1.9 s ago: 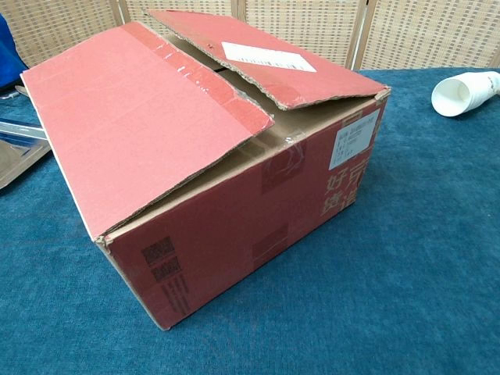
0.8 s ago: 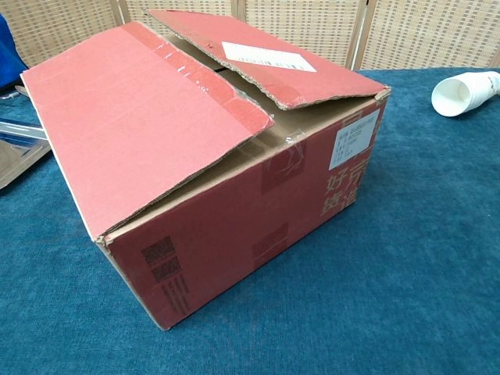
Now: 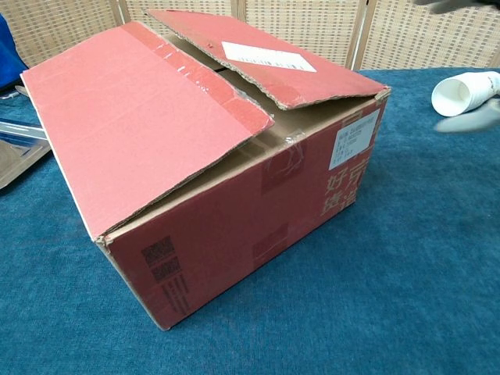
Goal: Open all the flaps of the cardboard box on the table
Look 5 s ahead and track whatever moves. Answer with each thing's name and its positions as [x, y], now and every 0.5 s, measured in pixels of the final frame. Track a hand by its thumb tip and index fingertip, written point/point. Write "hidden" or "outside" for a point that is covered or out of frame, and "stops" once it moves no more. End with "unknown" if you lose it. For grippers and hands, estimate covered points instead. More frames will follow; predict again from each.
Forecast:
right robot hand: [437, 127]/[414, 1] [382, 139]/[329, 5] [342, 121]/[303, 1] [329, 97]/[301, 0] [325, 79]/[301, 0] [330, 48]/[310, 0] [358, 16]/[337, 0] [388, 3]/[369, 0] [395, 21]/[376, 0] [397, 45]/[383, 0] [459, 54]/[441, 0]

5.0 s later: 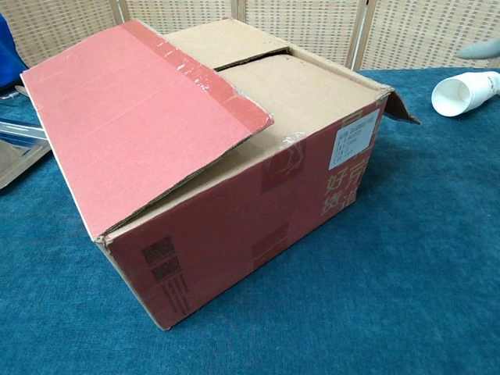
left robot hand: outside outside outside outside [97, 19]/[129, 0] [148, 32]/[179, 1] [200, 17]/[202, 2] [223, 19]/[202, 27] [222, 33]/[190, 44] [211, 25]/[166, 33] outside

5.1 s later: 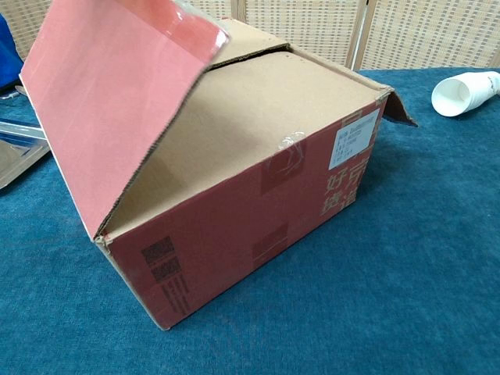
red cardboard box: [209, 156] [209, 156] [209, 156] [209, 156] [209, 156] [209, 156] [209, 156] [209, 156] [205, 153] [192, 148] [192, 148]
left robot hand: outside outside outside outside [23, 40]/[52, 30] [127, 85]/[154, 58] [174, 116]/[200, 81] [186, 122]/[210, 86] [164, 100]/[190, 64] [125, 57]/[149, 21] outside

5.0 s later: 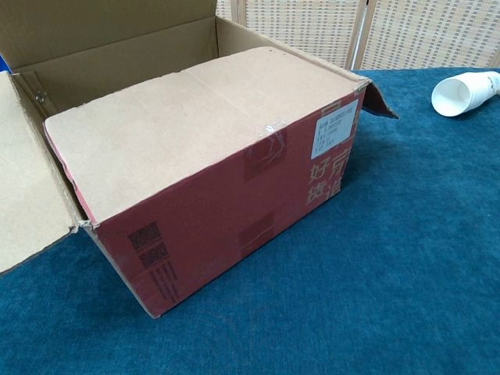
red cardboard box: [192, 148] [192, 148] [192, 148] [192, 148] [192, 148] [192, 148] [192, 148] [206, 154] stops
left robot hand: outside outside outside [70, 53]/[101, 13] [124, 78]/[164, 4] [149, 77]/[182, 0] [156, 84]/[185, 4] [178, 56]/[178, 0] [187, 19]/[187, 0] [230, 20]/[227, 0] [273, 27]/[266, 0]

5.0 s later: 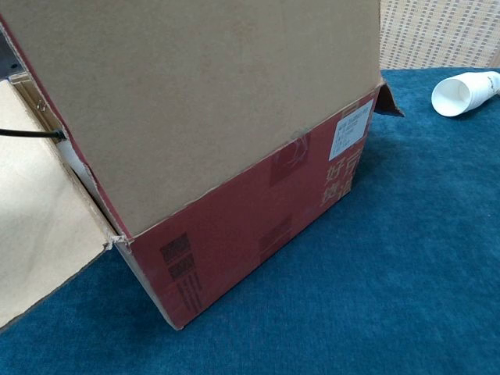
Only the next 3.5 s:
left robot hand: [273, 27]/[266, 0] [316, 43]/[309, 0] [359, 70]/[351, 21] [330, 64]/[326, 25] [270, 24]/[270, 0] outside outside outside

